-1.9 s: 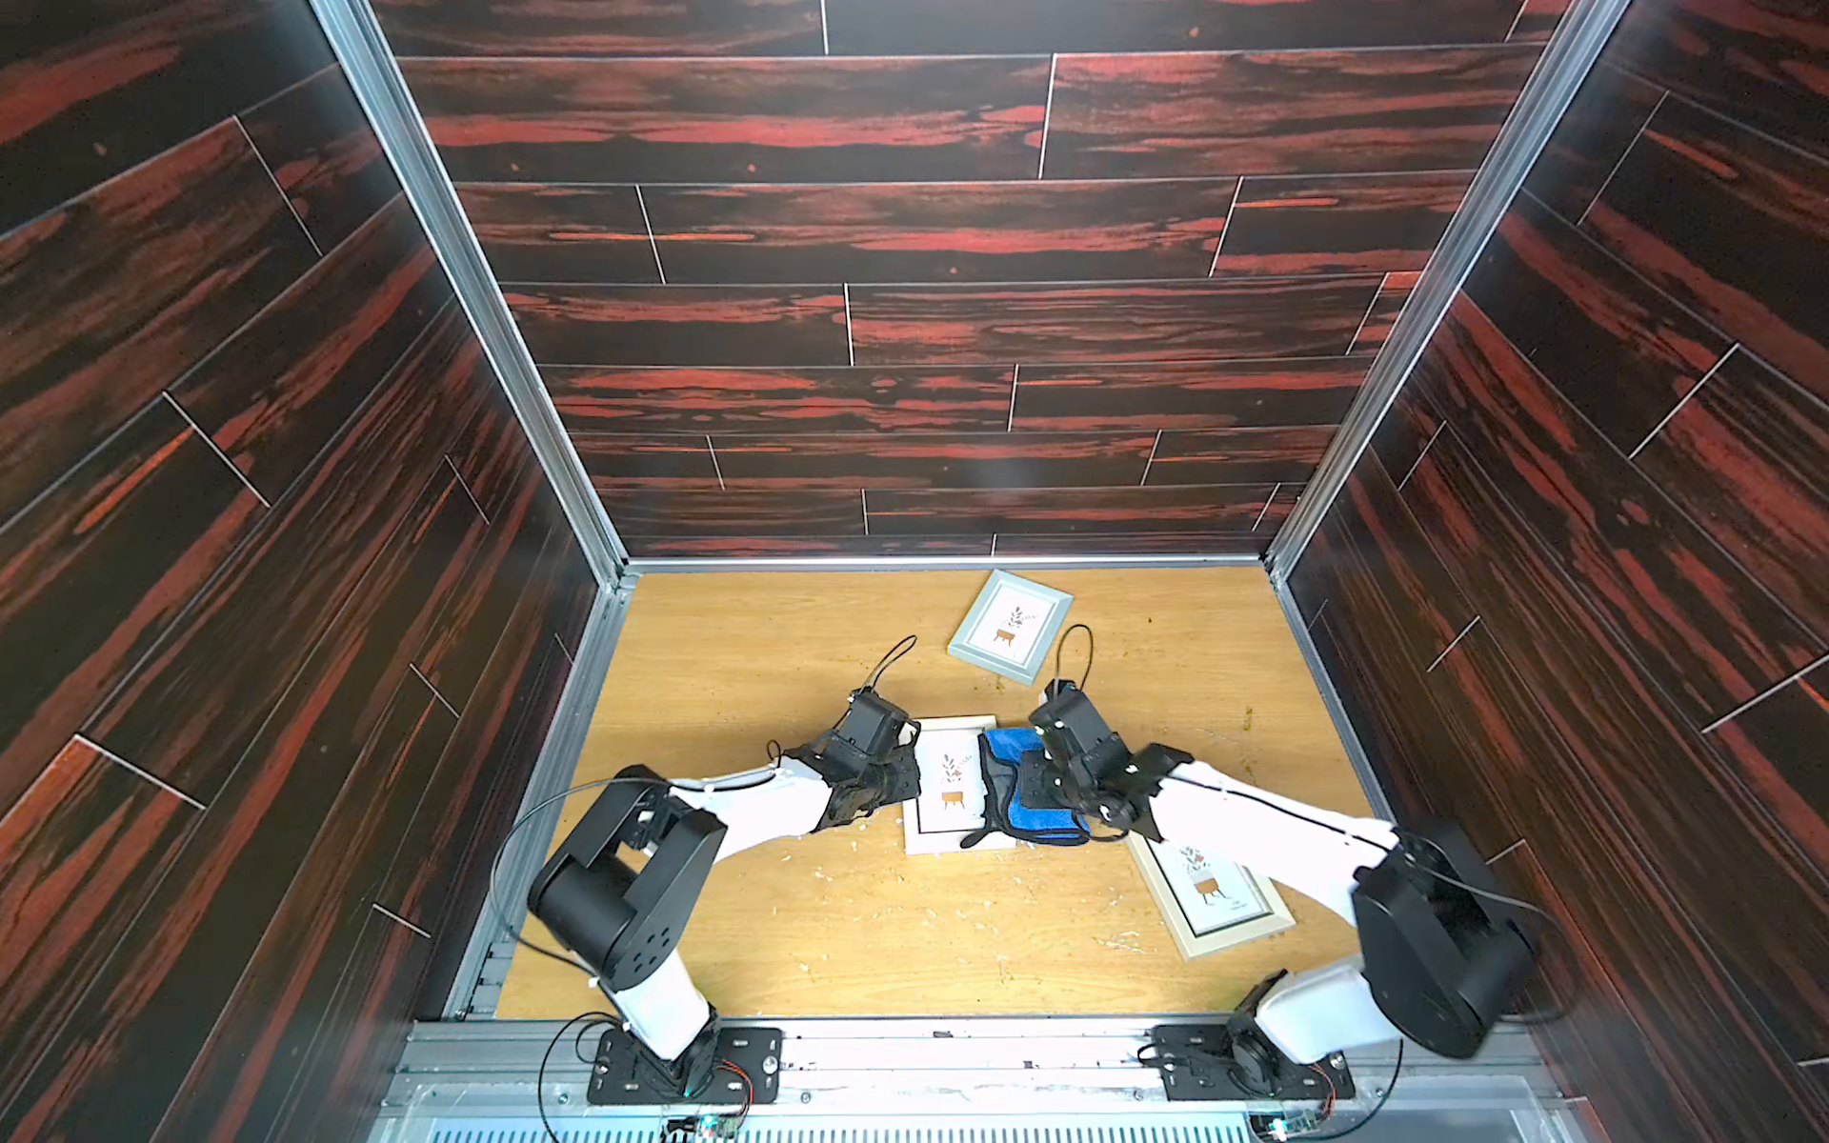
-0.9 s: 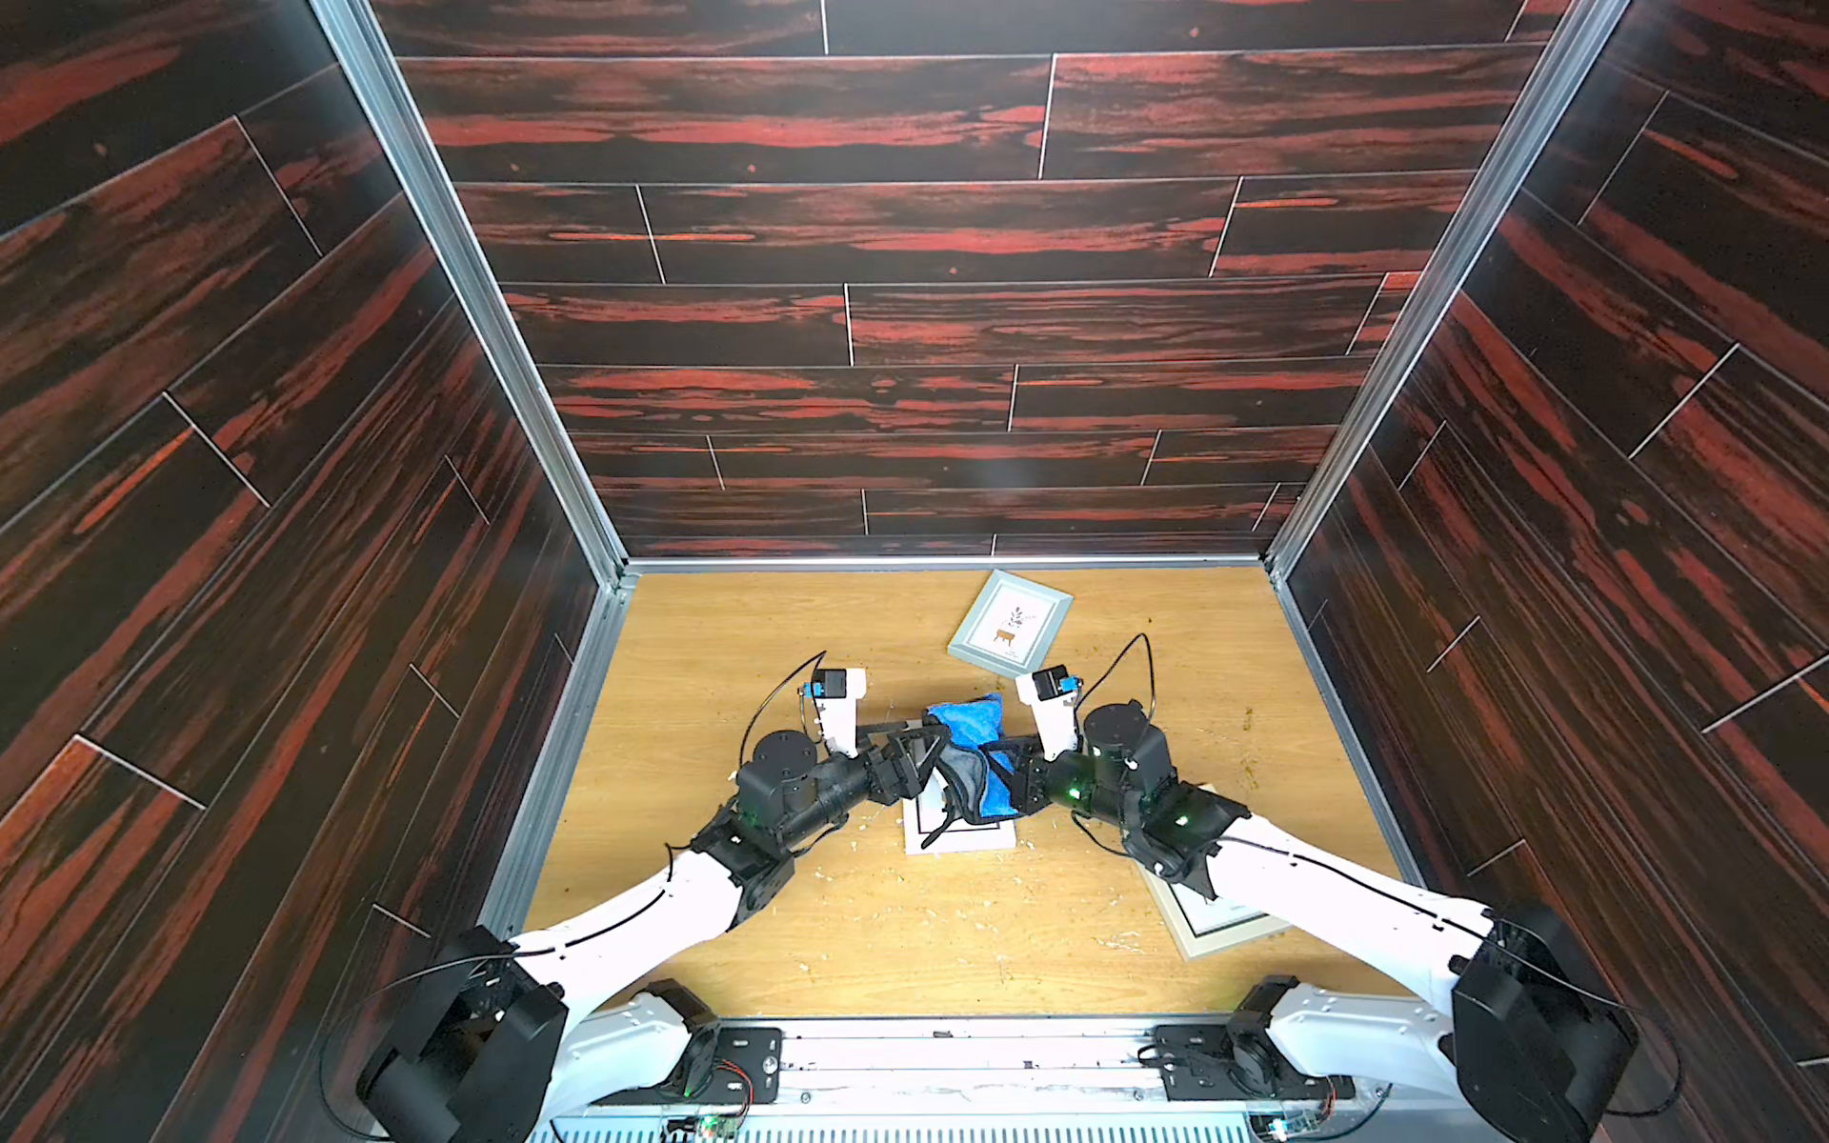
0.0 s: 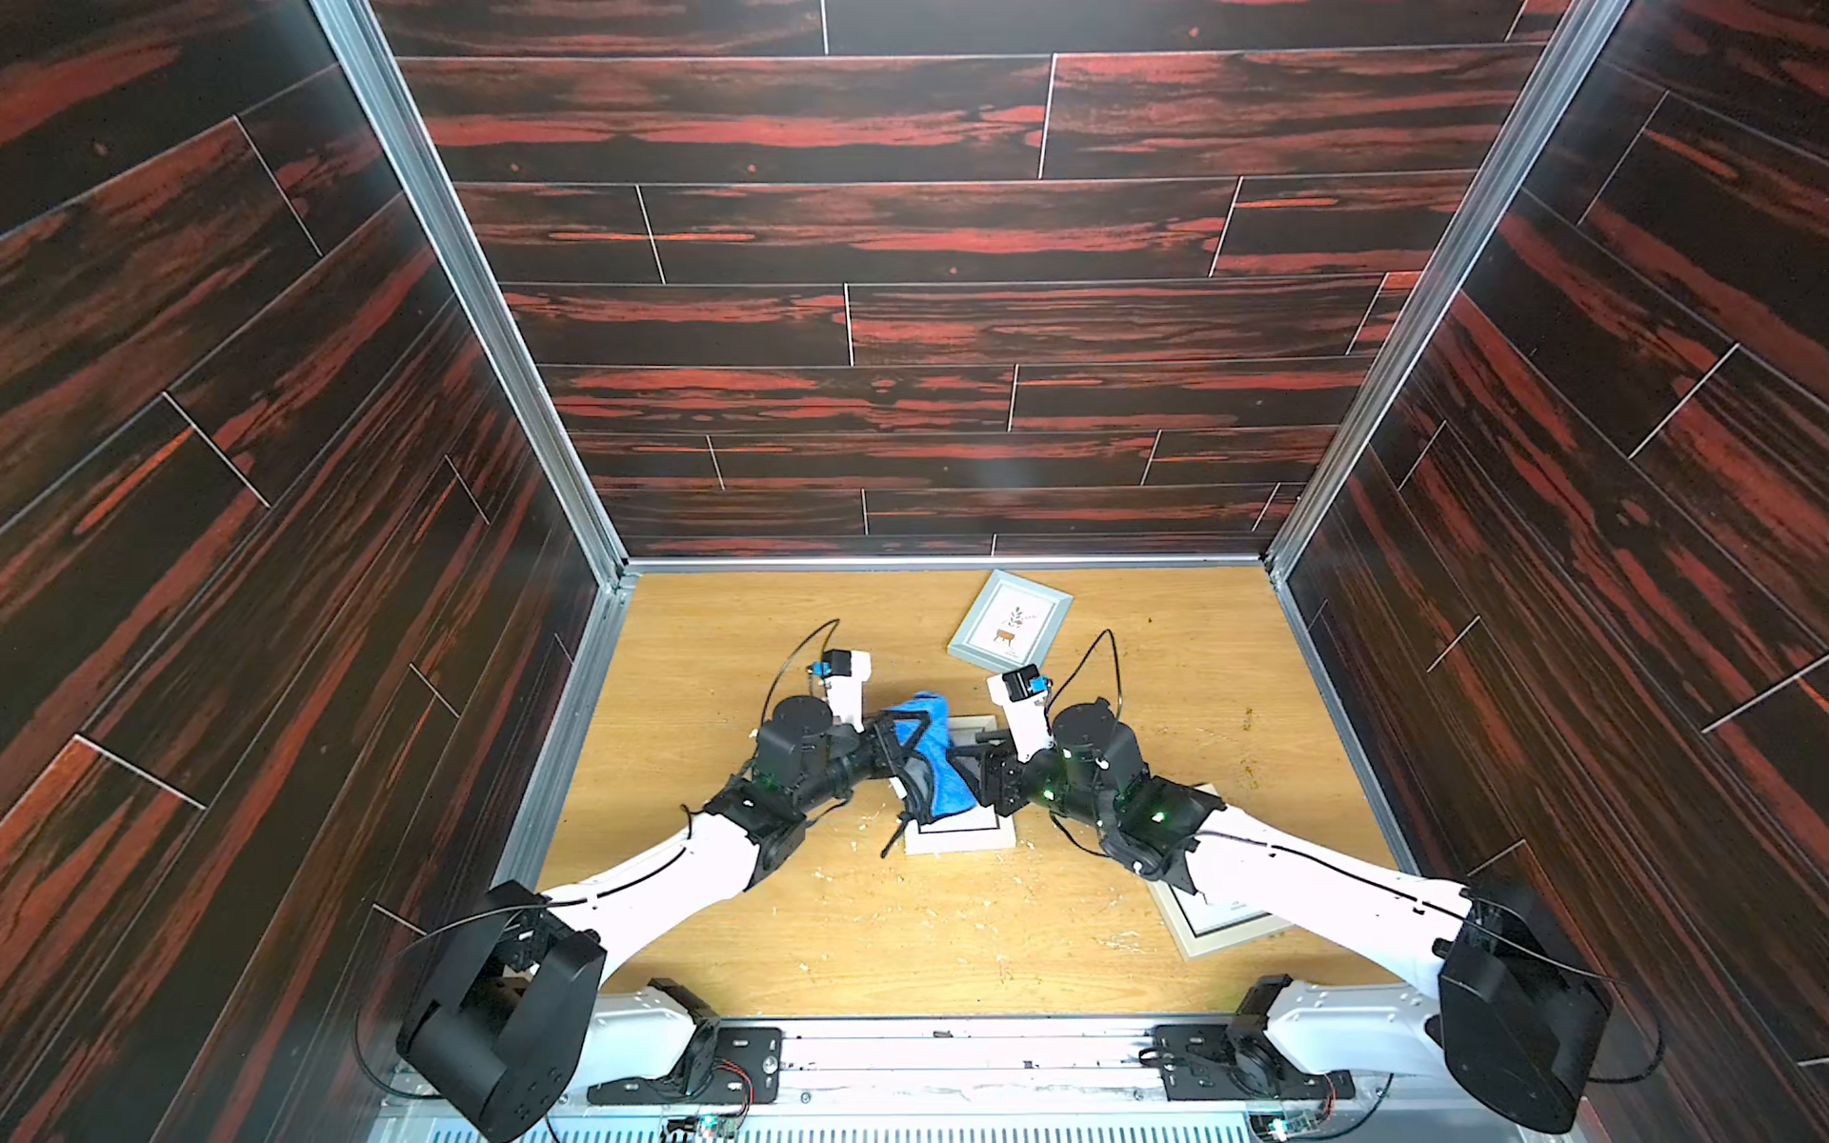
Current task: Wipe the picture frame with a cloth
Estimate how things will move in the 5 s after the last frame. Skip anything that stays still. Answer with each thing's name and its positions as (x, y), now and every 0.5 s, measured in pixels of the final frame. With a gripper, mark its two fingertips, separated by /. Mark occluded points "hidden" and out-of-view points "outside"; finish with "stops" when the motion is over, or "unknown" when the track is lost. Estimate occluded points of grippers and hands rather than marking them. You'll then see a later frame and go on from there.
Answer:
blue cloth: (929, 757) (831, 760) (850, 767) (888, 774) (901, 776) (908, 768) (917, 760) (927, 758) (899, 799) (891, 813) (895, 789)
robot's left gripper: (923, 717)/(926, 716) (806, 723)/(810, 721) (869, 728)/(874, 727) (926, 743)/(931, 742) (911, 738)/(916, 737) (931, 732)/(936, 731) (941, 718)/(946, 717) (946, 711)/(951, 710) (908, 746)/(913, 745) (905, 711)/(910, 711) (924, 775)/(928, 775)
robot's right gripper: (947, 755)/(974, 742) (982, 762)/(1018, 756) (986, 798)/(1017, 797) (984, 786)/(998, 786) stops

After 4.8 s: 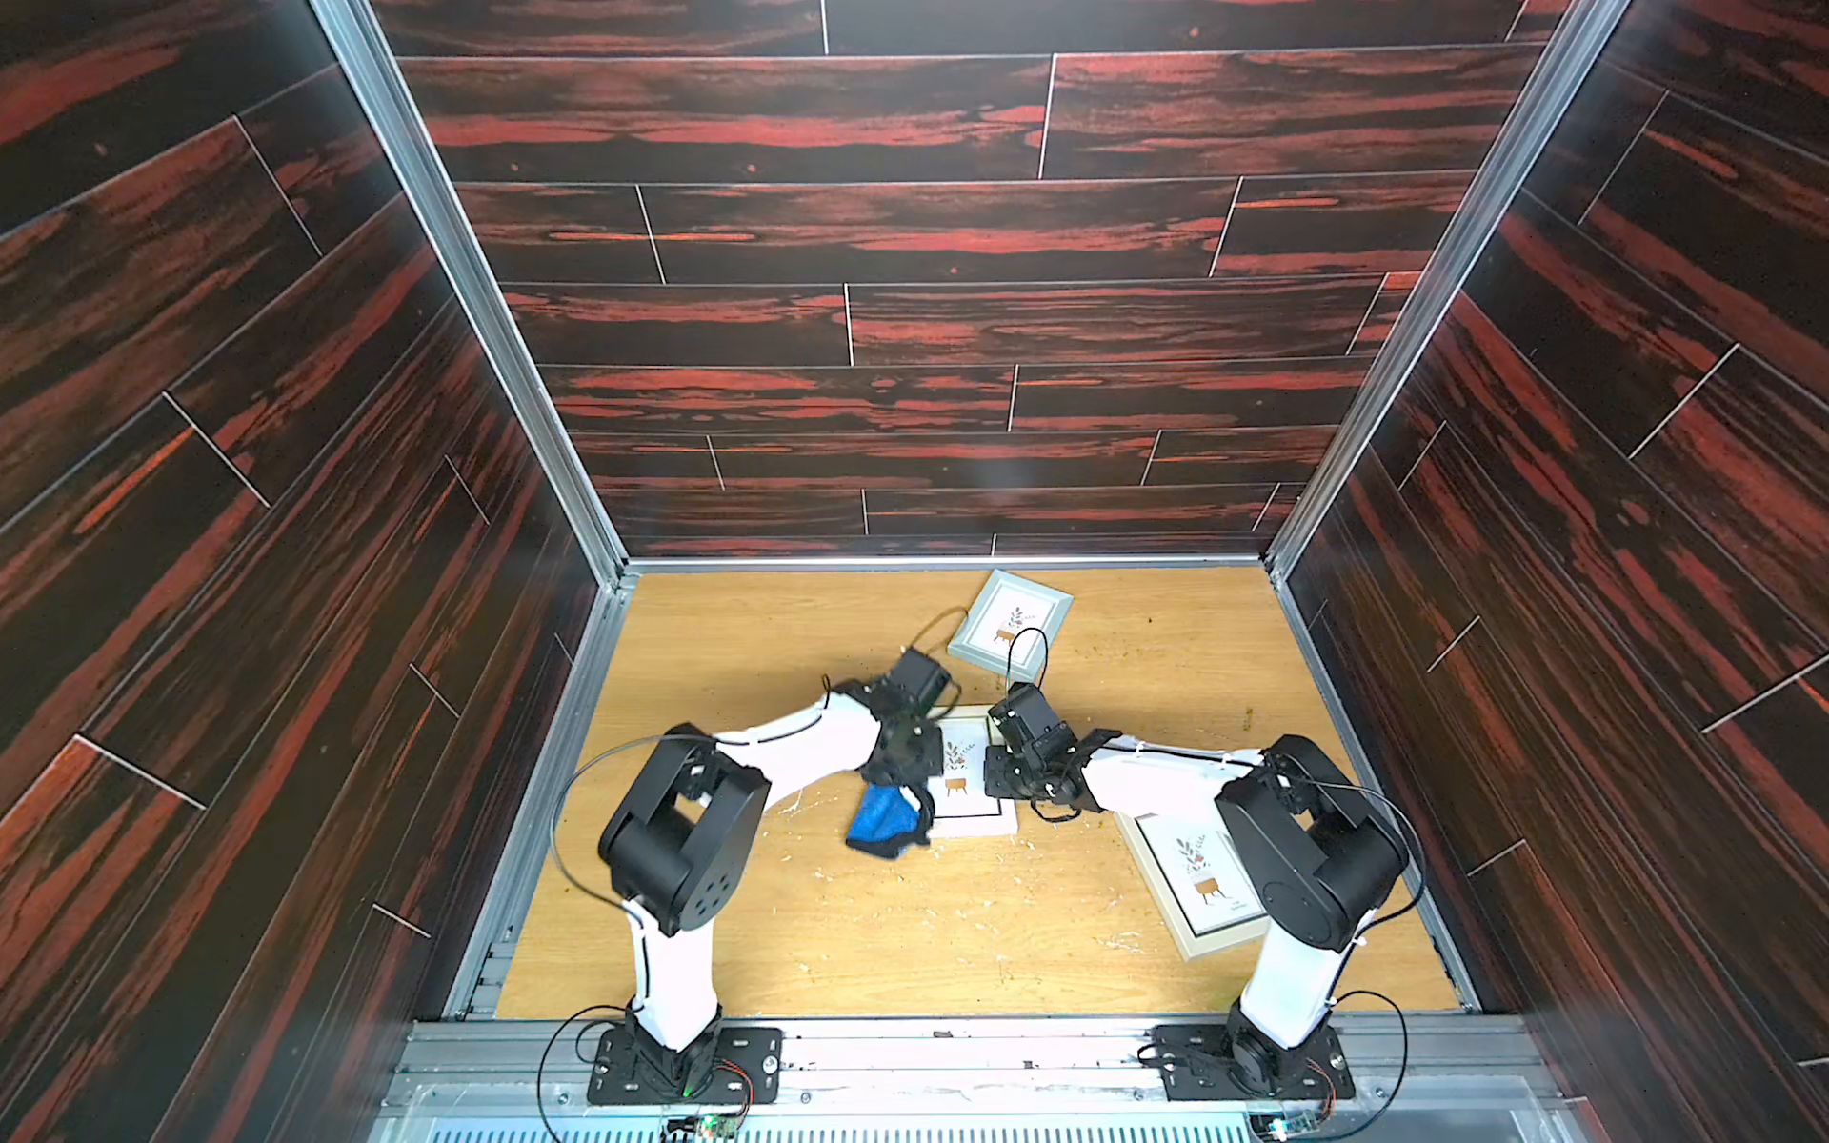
blue cloth: (889, 817) (903, 757) (911, 810) (906, 802) (906, 805) (908, 835) (920, 837) (941, 826) (941, 785) stops
robot's left gripper: (918, 773)/(922, 772) (929, 716)/(934, 715) (944, 775)/(948, 775) (934, 778)/(938, 778) (930, 769)/(936, 769) (947, 797)/(952, 796) (938, 793)/(942, 791) (953, 781)/(957, 779) (963, 741)/(968, 739) (949, 750)/(953, 748) (926, 742)/(931, 741)

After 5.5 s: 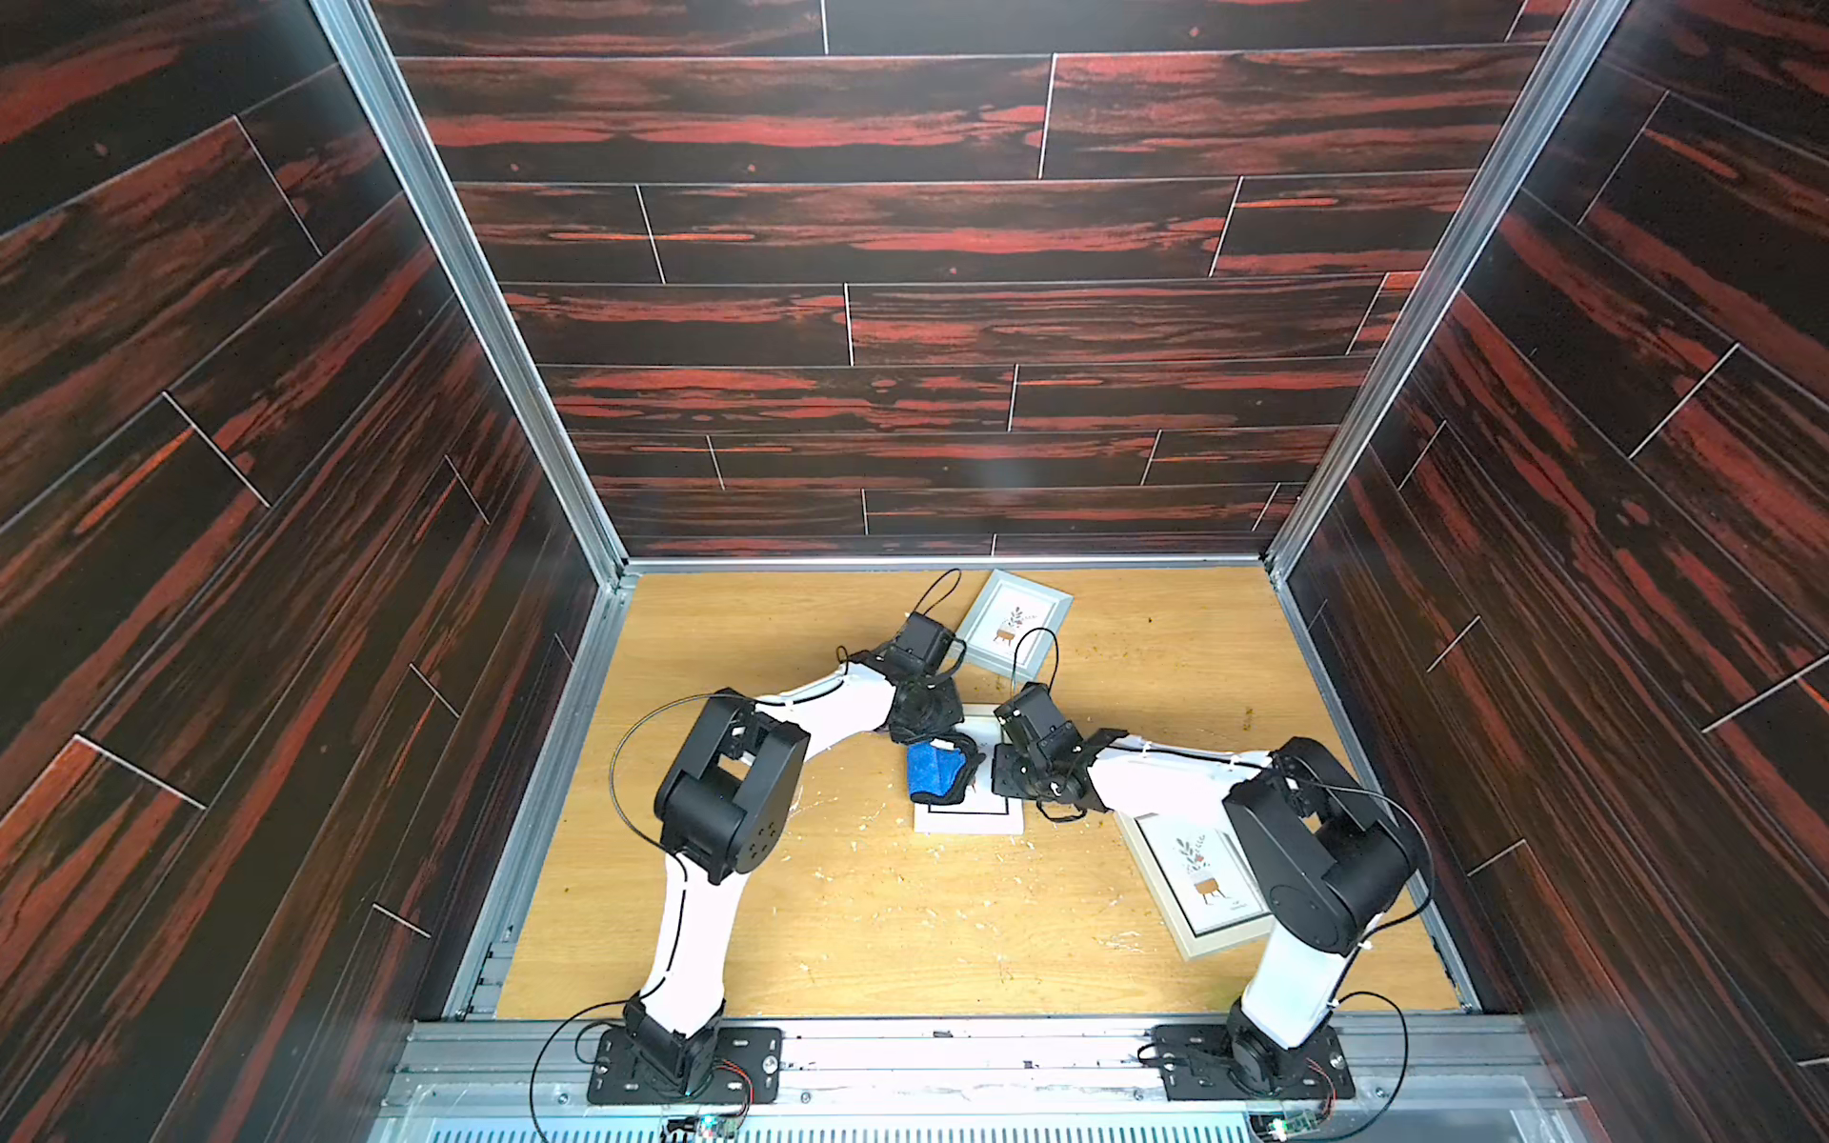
blue cloth: (940, 769) (940, 765) (936, 768) (917, 792) (917, 833) (916, 831) (928, 800) (939, 797) (944, 803) (943, 805) (955, 775)
robot's left gripper: (942, 723)/(946, 721) (951, 723)/(955, 722) (964, 711)/(968, 710) (930, 745)/(934, 744) (938, 741)/(942, 740) (945, 796)/(950, 796) (947, 779)/(952, 779) (970, 730)/(975, 729) (966, 731)/(970, 730) (962, 770)/(966, 769) (972, 747)/(976, 745)

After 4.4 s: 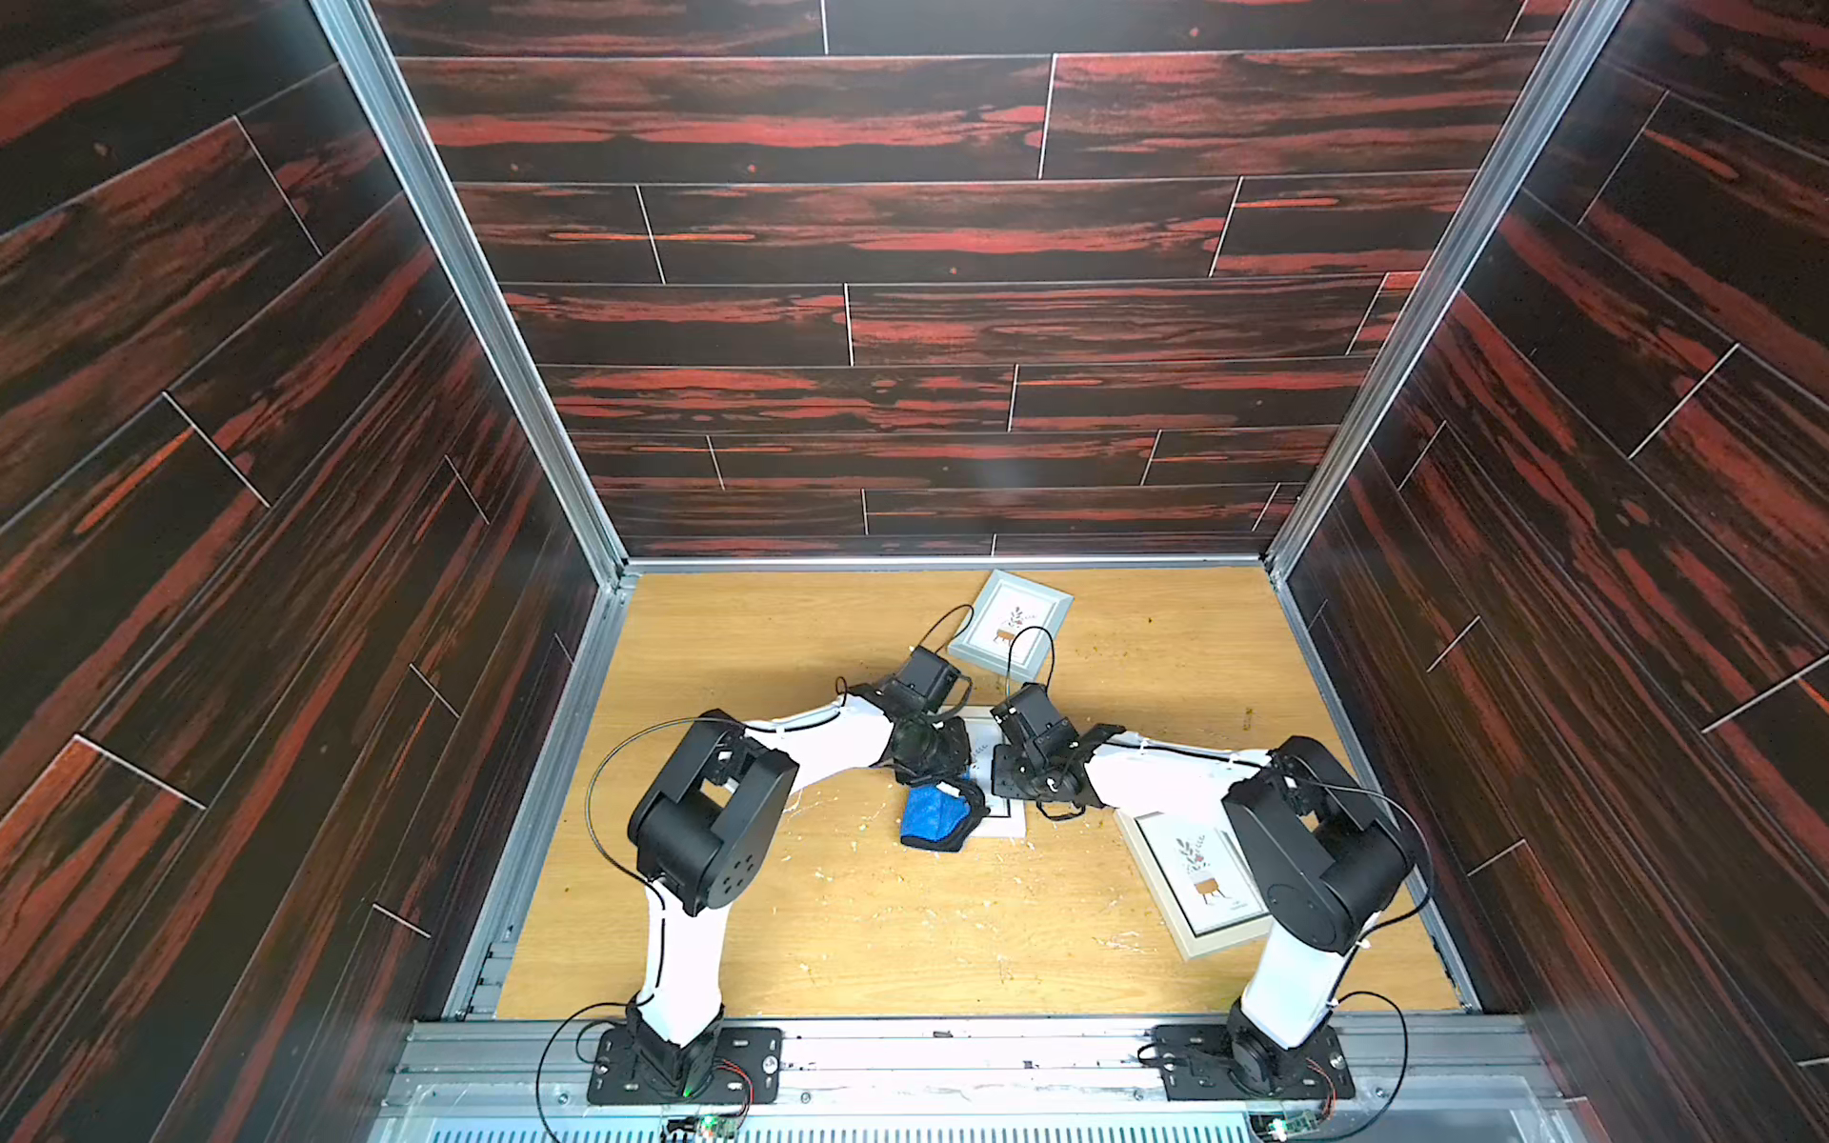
blue cloth: (940, 814) (955, 770) (955, 794) (943, 783) (931, 771) (950, 748) (940, 812) (937, 812) (940, 734) (936, 787) (932, 840)
robot's left gripper: (960, 770)/(964, 769) (972, 729)/(976, 728) (968, 747)/(972, 746) (959, 776)/(963, 775) (929, 718)/(934, 717) (974, 700)/(978, 699) (954, 761)/(958, 759) (948, 764)/(952, 763) (948, 690)/(952, 688) (974, 755)/(978, 754) (956, 790)/(960, 789)

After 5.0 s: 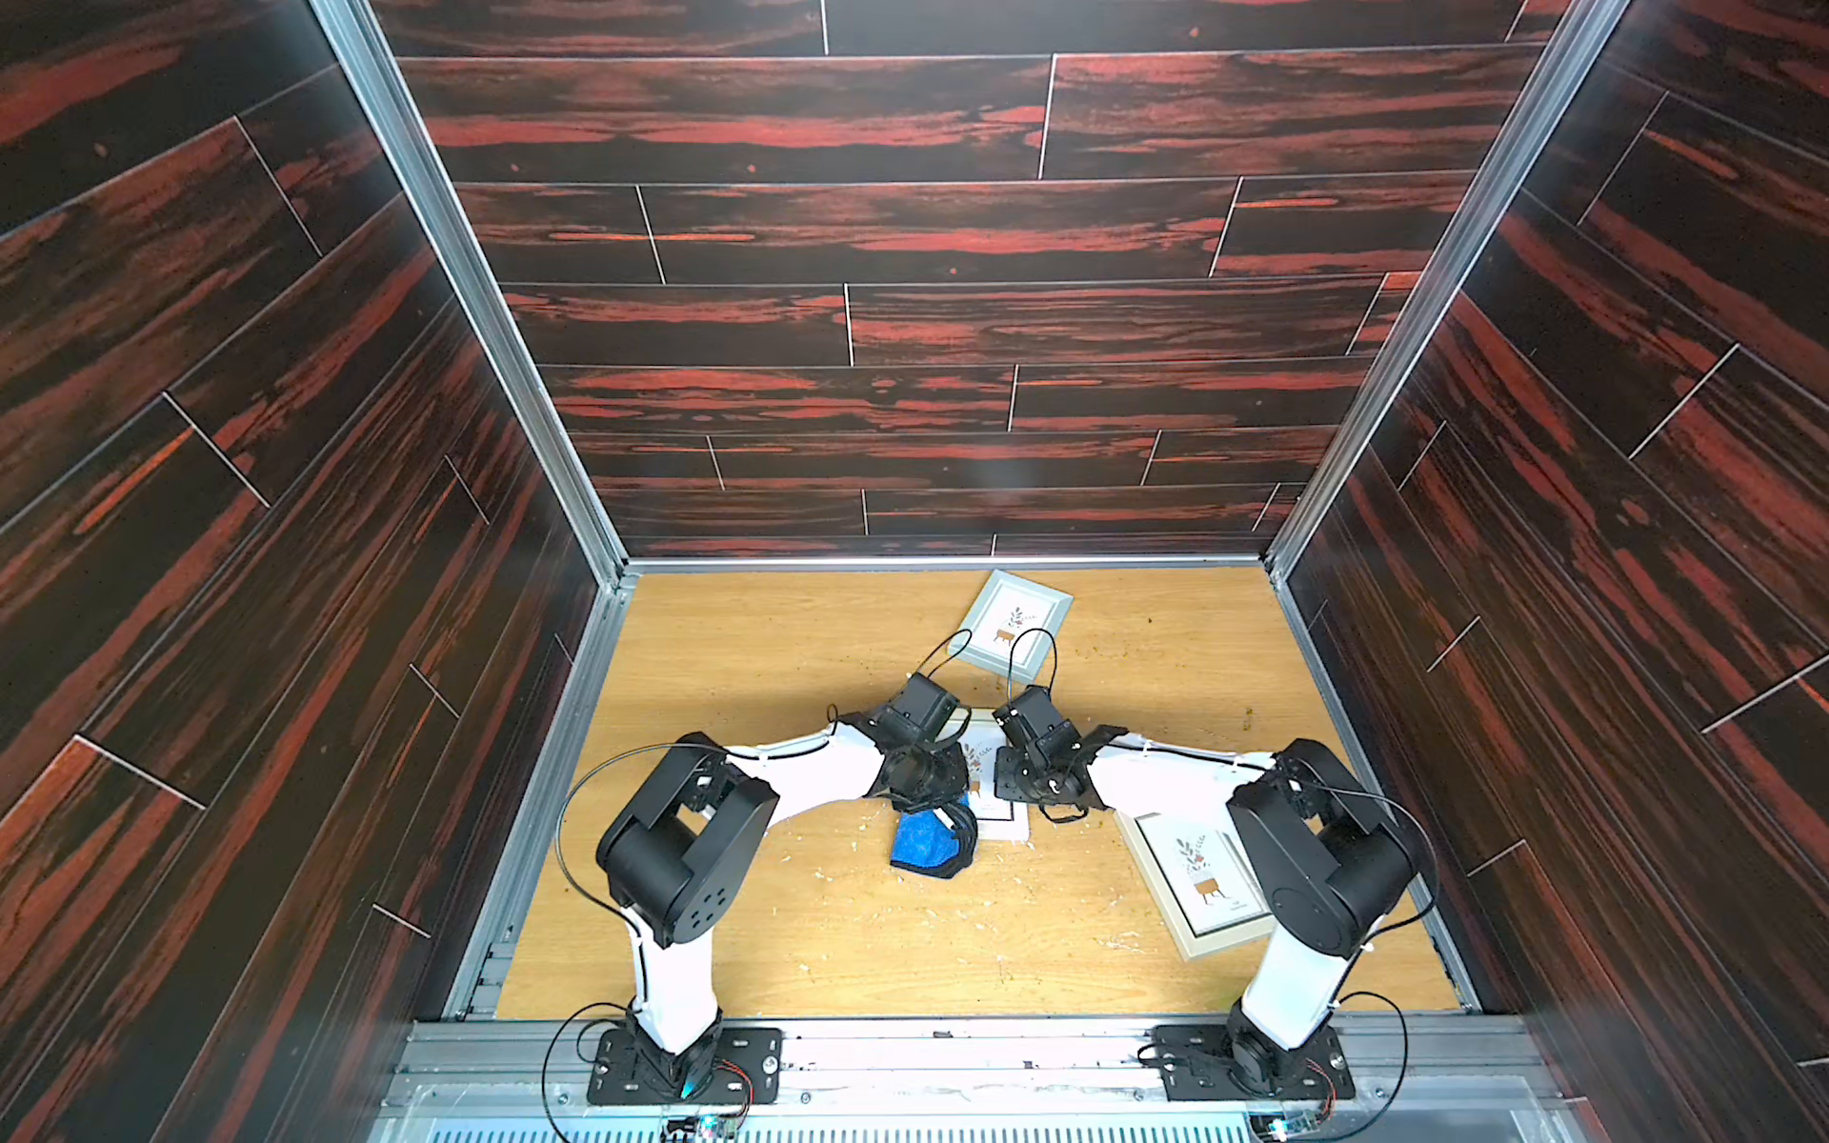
blue cloth: (932, 840) (935, 818) (937, 786) (924, 830) (908, 779) (916, 773) (933, 760) (952, 746) (972, 732) (1027, 733) (1115, 777)
white picture frame: (974, 774) (974, 774) (974, 774) (991, 768) (1061, 741) (1082, 728) stops
robot's left gripper: (956, 790)/(960, 789) (968, 726)/(972, 724) (954, 740)/(958, 738) (943, 787)/(947, 785) (911, 738)/(915, 737) (917, 735)/(921, 734) (939, 721)/(942, 720) (964, 699)/(966, 698) (991, 700)/(991, 700) (955, 704)/(975, 706) (842, 716)/(894, 706)
robot's right gripper: (1006, 779)/(1020, 780) (1005, 779)/(1019, 780) (1006, 778)/(1020, 780) (1016, 772)/(1030, 774) (1103, 748)/(1116, 753) (1119, 742)/(1149, 752) (1040, 732)/(1076, 734) (970, 769)/(1000, 747) (960, 760)/(980, 741) (978, 741)/(980, 740) (1110, 775)/(1114, 775)

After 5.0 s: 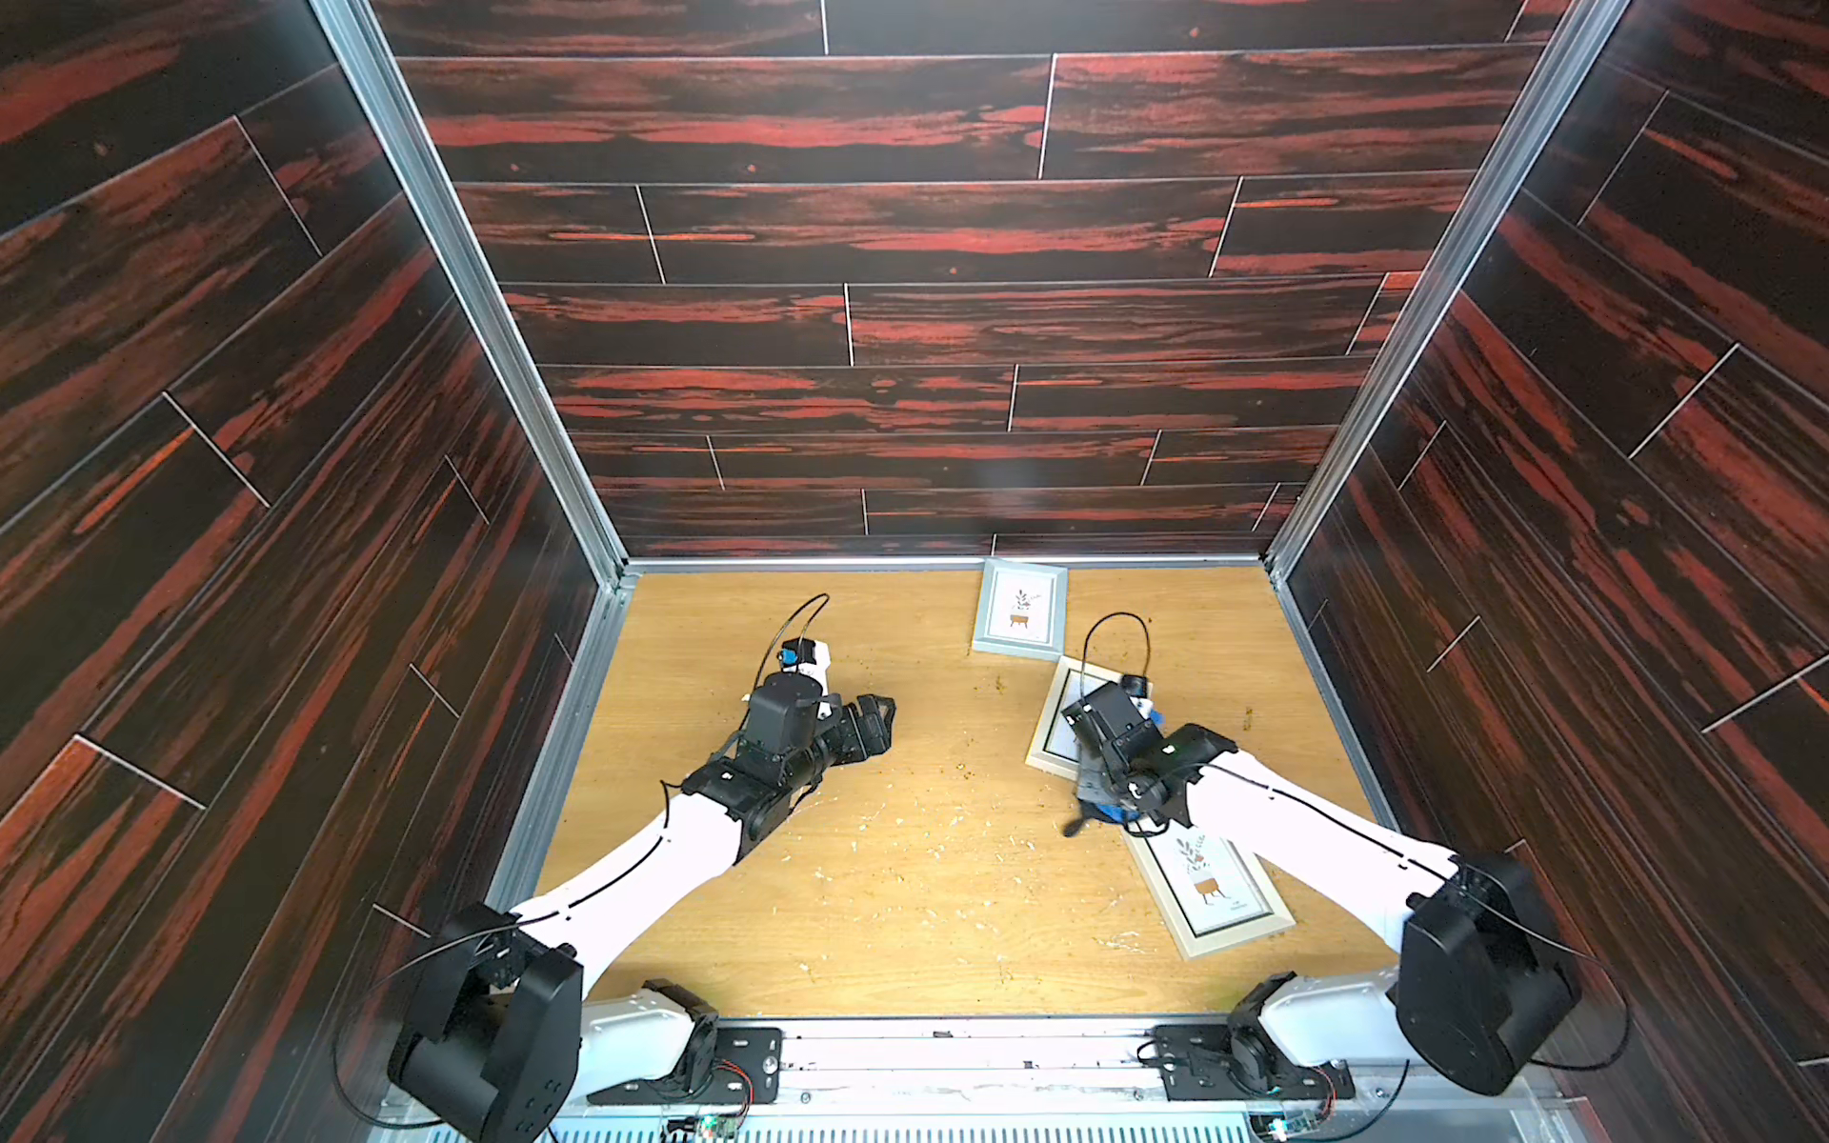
blue cloth: (1115, 777) (1197, 872) (1097, 889) (1069, 880) (1040, 871) (1000, 860) (960, 800) (1040, 823) (1020, 852) (955, 817) (955, 769)
cream picture frame: (1203, 872) (1203, 872) (1112, 886) (1080, 880) (1048, 875) (1017, 872) (1009, 866) (1012, 866) (997, 866) (943, 814) (943, 812)
robot's left gripper: (842, 716)/(894, 706) (836, 725)/(889, 715) (833, 738)/(884, 727) (855, 775)/(900, 767) (929, 817)/(962, 814) (903, 812)/(929, 807) (904, 821)/(934, 815) (944, 824)/(971, 823) (942, 821)/(957, 820) (886, 779)/(899, 777) (887, 779)/(900, 776)
robot's right gripper: (1109, 774)/(1113, 775) (1188, 865)/(1193, 867) (1090, 885)/(1094, 886) (994, 834)/(998, 835) (1067, 861)/(1072, 861) (990, 870)/(995, 869) (960, 802)/(963, 802) (1041, 829)/(1045, 828) (1021, 858)/(1025, 857) (958, 837)/(962, 836) (956, 781)/(959, 781)

